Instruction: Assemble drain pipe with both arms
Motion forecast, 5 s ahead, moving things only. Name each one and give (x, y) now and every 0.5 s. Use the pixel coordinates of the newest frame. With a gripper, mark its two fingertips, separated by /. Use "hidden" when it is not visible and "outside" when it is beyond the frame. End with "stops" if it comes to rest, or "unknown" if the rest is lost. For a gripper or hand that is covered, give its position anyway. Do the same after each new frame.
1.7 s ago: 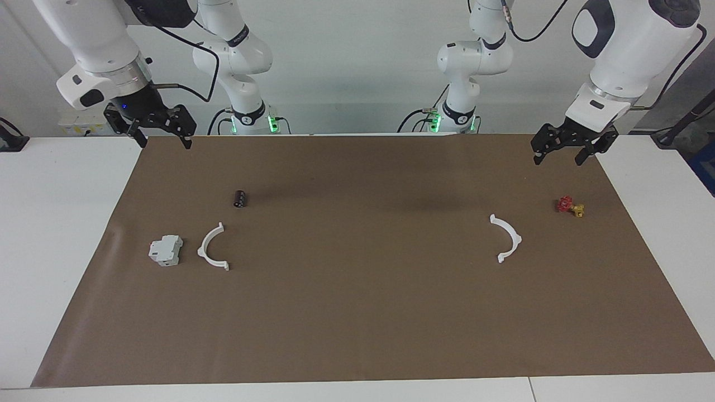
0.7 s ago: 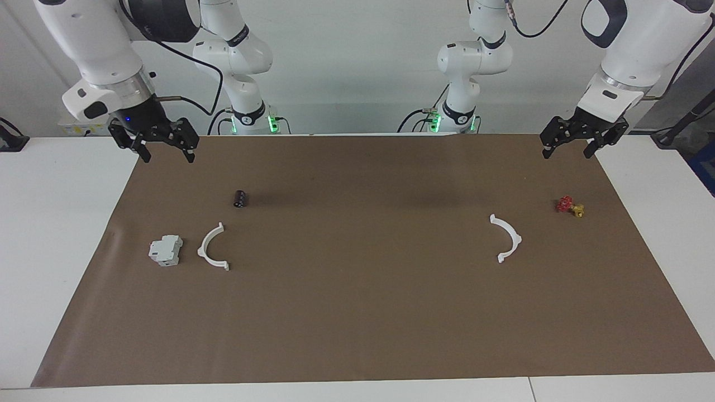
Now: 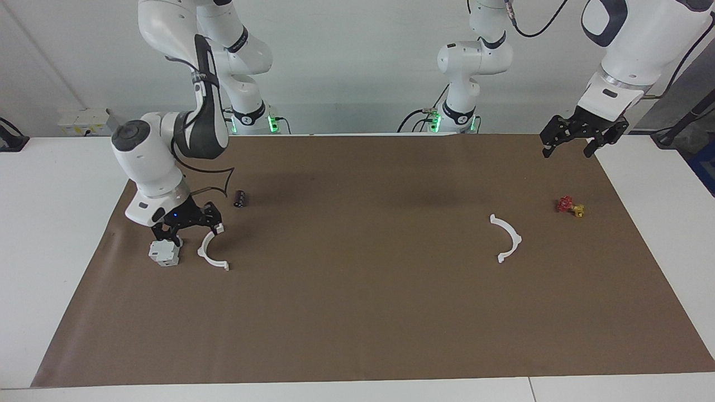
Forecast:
white half-ring pipe clamp: (211, 247) (211, 247) (212, 247) (243, 245) (300, 237) (335, 232) (360, 229) stops
robot's right gripper: (179, 243)/(213, 233) (184, 257)/(214, 243) (199, 255)/(207, 251) (220, 252)/(227, 252) (286, 239)/(294, 239) (338, 232)/(345, 232) (348, 230)/(355, 230) (346, 230)/(353, 230) (348, 228)/(355, 228) (343, 228)/(359, 228) (309, 230)/(341, 231)

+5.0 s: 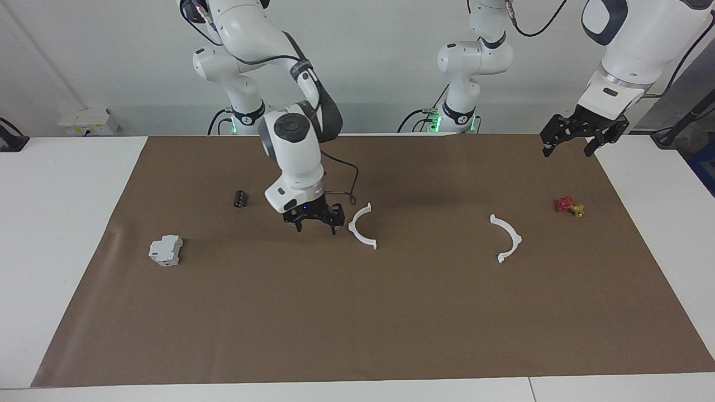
white half-ring pipe clamp: (508, 238) (508, 238) (508, 238) (508, 238) (508, 238) (508, 238) (508, 238) (505, 240) (493, 239) (452, 231) (386, 220)
robot's left gripper: (550, 152)/(589, 151) (549, 156)/(588, 154) (532, 200)/(567, 199) (520, 223)/(550, 218) (510, 236)/(536, 227) (508, 236)/(535, 230) (504, 237)/(532, 232) (506, 242)/(525, 239) (511, 240)/(517, 239) (454, 233)/(461, 233) (390, 222)/(396, 221)
robot's right gripper: (301, 230)/(333, 232) (208, 214)/(242, 219) (156, 192)/(190, 196) (123, 154)/(162, 158) (117, 134)/(158, 138) (124, 139)/(166, 142) stops

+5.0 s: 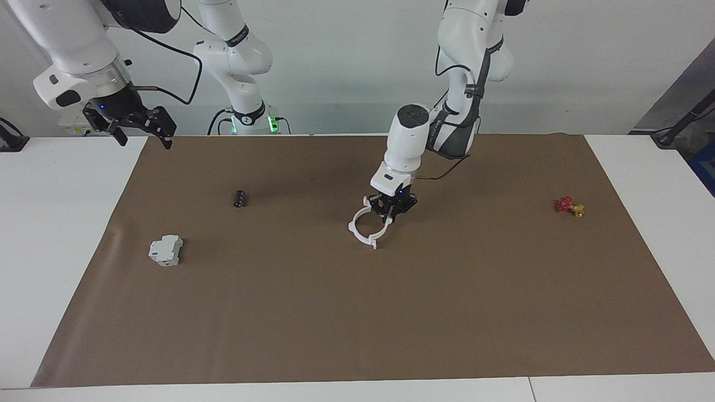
white half-ring pipe clamp: (380, 219) (379, 224) (383, 223) (392, 225) (395, 227) (389, 226) stops
robot's left gripper: (385, 222)/(391, 221) (383, 227)/(390, 227) (386, 224)/(393, 223) (402, 228)/(408, 228) (400, 229)/(406, 228) (392, 226)/(398, 225) stops

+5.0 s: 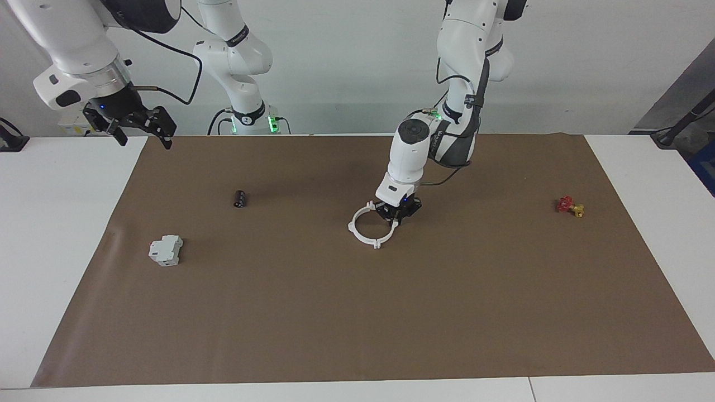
robot's left gripper: (391, 224)/(397, 223) (390, 225)/(396, 224) (384, 224)/(402, 222) (380, 223)/(408, 220) (410, 213)/(440, 209) (492, 196)/(526, 196) (543, 183)/(580, 185) (562, 143)/(602, 146) (557, 152)/(596, 153) (554, 148)/(593, 149) (556, 143)/(594, 144)

